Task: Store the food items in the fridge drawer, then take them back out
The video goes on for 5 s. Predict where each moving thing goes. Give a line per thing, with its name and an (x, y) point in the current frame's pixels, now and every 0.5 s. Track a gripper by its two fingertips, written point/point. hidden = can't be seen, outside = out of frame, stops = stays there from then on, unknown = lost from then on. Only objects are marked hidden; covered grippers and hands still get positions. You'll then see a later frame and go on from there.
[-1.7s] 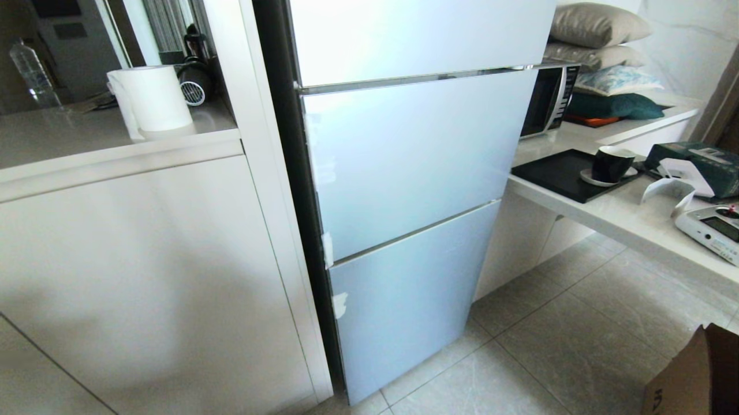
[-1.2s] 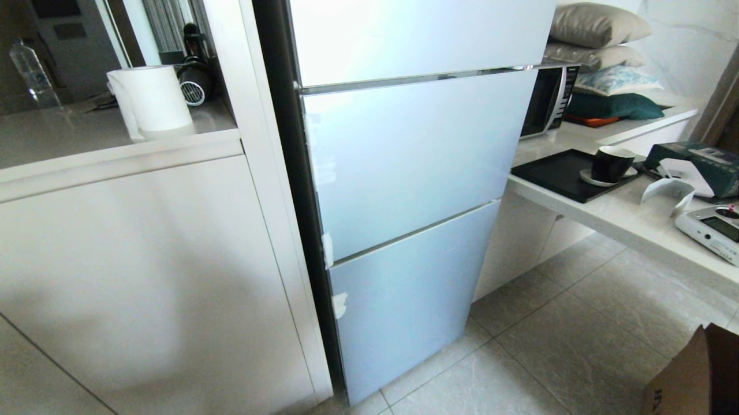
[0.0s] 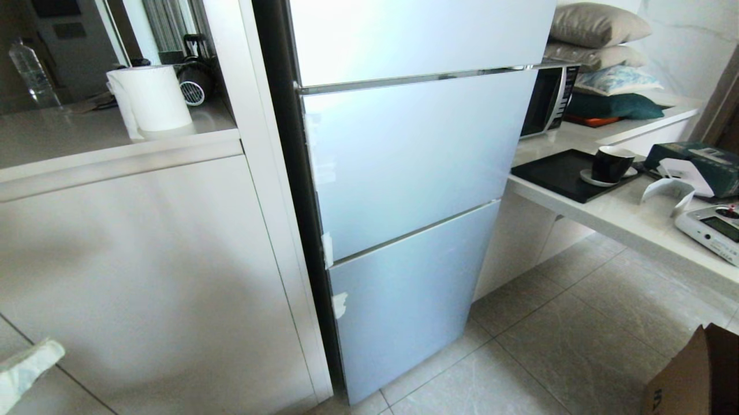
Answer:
robot's left gripper: (44, 328)/(46, 328) (137, 290)/(139, 289) (178, 186)/(180, 185) (222, 179)/(223, 178) (259, 161)/(261, 160) (273, 151)/(274, 151) (282, 142)/(283, 141) (295, 143)/(297, 143) (306, 147)/(307, 146) (318, 156)/(319, 156) (323, 158)/(325, 158)

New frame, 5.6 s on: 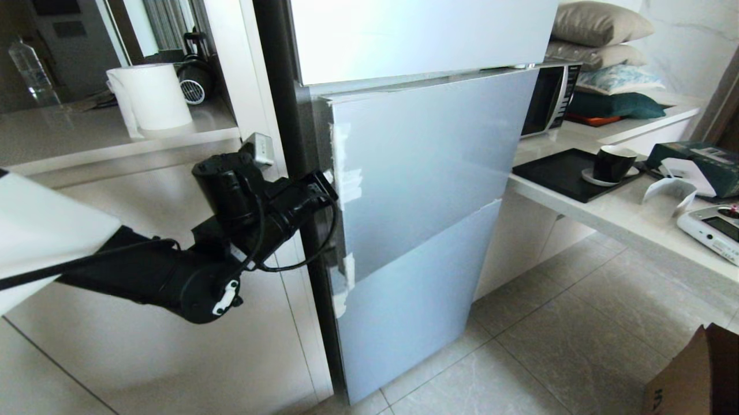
silver fridge door: (431, 167) (518, 180) (605, 192) (632, 183) (633, 183) (629, 187) (625, 190) stops
robot's left gripper: (336, 169)/(338, 168) (377, 197)/(379, 196) (343, 172)/(345, 172) (121, 85)/(123, 84) outside outside outside outside outside stops
robot's right gripper: outside outside outside outside outside outside outside outside outside (686, 238)/(688, 239) (695, 216)/(697, 217)

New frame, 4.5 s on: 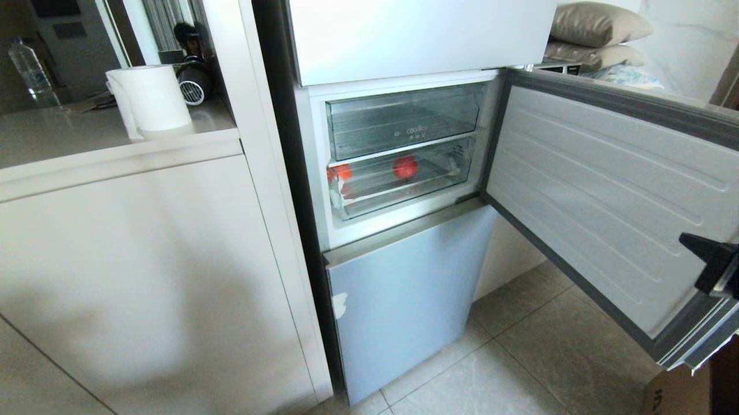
silver fridge door: (619, 194) (623, 192) (629, 187) (634, 182) (637, 176) (649, 182) (684, 200) (718, 218) (725, 221) stops
clear plastic drawer: (402, 178) (402, 178) (402, 178) (402, 178) (402, 178) (425, 180) (494, 185) (563, 191) (577, 193) stops
red apple: (405, 167) (405, 167) (405, 167) (405, 167) (405, 167) (427, 169) (492, 176) (557, 183) (570, 184) stops
orange food item: (339, 173) (339, 173) (339, 173) (339, 173) (339, 173) (360, 173) (421, 174) (482, 175) (494, 175) stops
robot's right gripper: (687, 234)/(689, 234) (697, 216)/(698, 217) (651, 215)/(652, 215) (538, 209)/(539, 209) (502, 199)/(503, 199) (495, 205)/(496, 205) (494, 211)/(495, 211) (509, 213)/(510, 213) (531, 213)/(532, 212) (518, 202)/(539, 202) (500, 199)/(532, 197)

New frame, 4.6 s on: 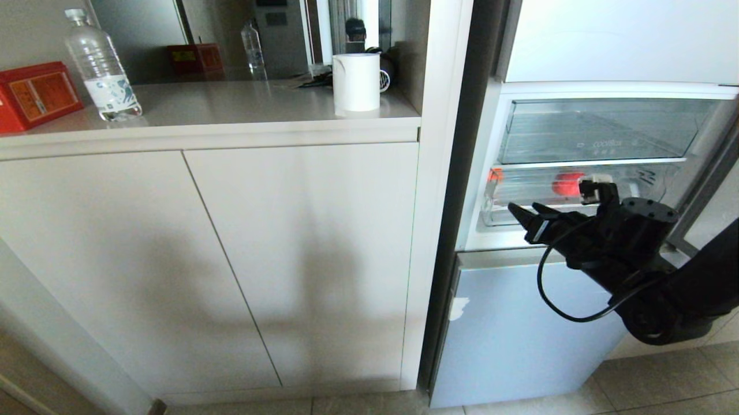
clear plastic drawer: (577, 193) (577, 193) (577, 193) (577, 193) (577, 193) (577, 193) (577, 193) (577, 193) (578, 193) (583, 198) (592, 206)
red apple: (570, 184) (570, 184) (570, 184) (570, 184) (570, 184) (570, 184) (570, 184) (570, 184) (571, 185) (576, 190) (591, 200)
robot's right gripper: (511, 203)/(535, 203) (498, 197)/(531, 196) (492, 193)/(530, 194) (489, 188)/(528, 190) (487, 185)/(528, 185) (482, 183)/(523, 183) (477, 183)/(518, 183) (470, 186)/(505, 186) (484, 188)/(489, 188) (490, 193)/(491, 193) (502, 208)/(503, 208)

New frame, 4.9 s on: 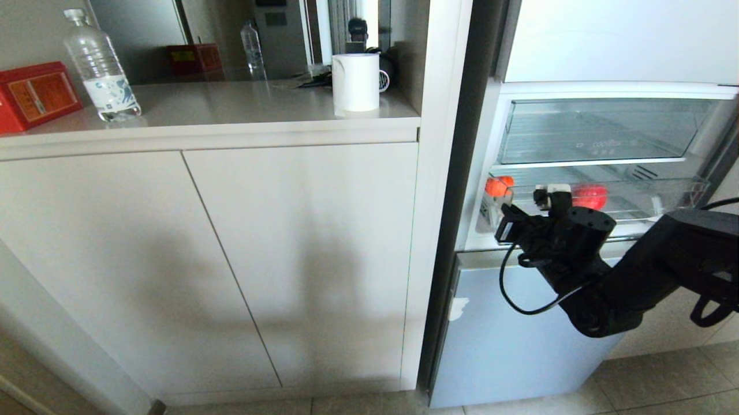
clear plastic drawer: (591, 205) (600, 213) (609, 222) (617, 229) (617, 229) (617, 229) (617, 229) (620, 233) (627, 242) (632, 249) (631, 247)
red apple: (589, 198) (603, 208) (616, 218) (629, 227) (629, 227) (629, 227) (629, 227) (636, 232) (648, 242) (658, 249) (657, 247)
orange food item: (499, 187) (507, 195) (515, 203) (522, 211) (522, 211) (522, 211) (522, 211) (526, 214) (534, 222) (540, 228) (539, 227)
robot's right gripper: (500, 205)/(502, 205) (509, 237)/(510, 237) (514, 247)/(541, 243) (543, 250)/(586, 243) (574, 209)/(629, 207) (593, 166)/(655, 168) (571, 194)/(629, 196) (576, 212)/(634, 214) (590, 234)/(652, 238) (595, 228)/(659, 232) (587, 210)/(648, 213)

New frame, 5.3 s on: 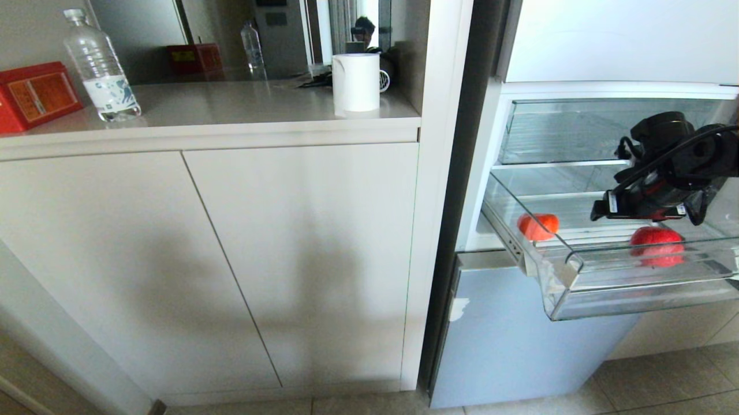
silver fridge door: (725, 221) (725, 221) (725, 221) (725, 221) (725, 221) (725, 221) (725, 221) (725, 221) (698, 196) (649, 182) (594, 172)
clear plastic drawer: (630, 247) (630, 247) (630, 247) (630, 247) (630, 247) (630, 247) (630, 247) (630, 247) (556, 229) (456, 214) (395, 212)
red apple: (657, 247) (657, 247) (657, 247) (657, 247) (655, 246) (654, 225) (687, 198) (733, 199) hidden hidden hidden
orange food item: (538, 227) (538, 227) (538, 227) (538, 227) (538, 227) (538, 227) (538, 227) (538, 227) (478, 218) (396, 211) (342, 214)
robot's right gripper: (592, 214)/(653, 217) (616, 219)/(681, 222) (623, 230)/(690, 232) (618, 242)/(682, 244) (621, 247)/(671, 249) (624, 227)/(670, 231) (648, 188)/(698, 195) (715, 191)/outside outside outside outside

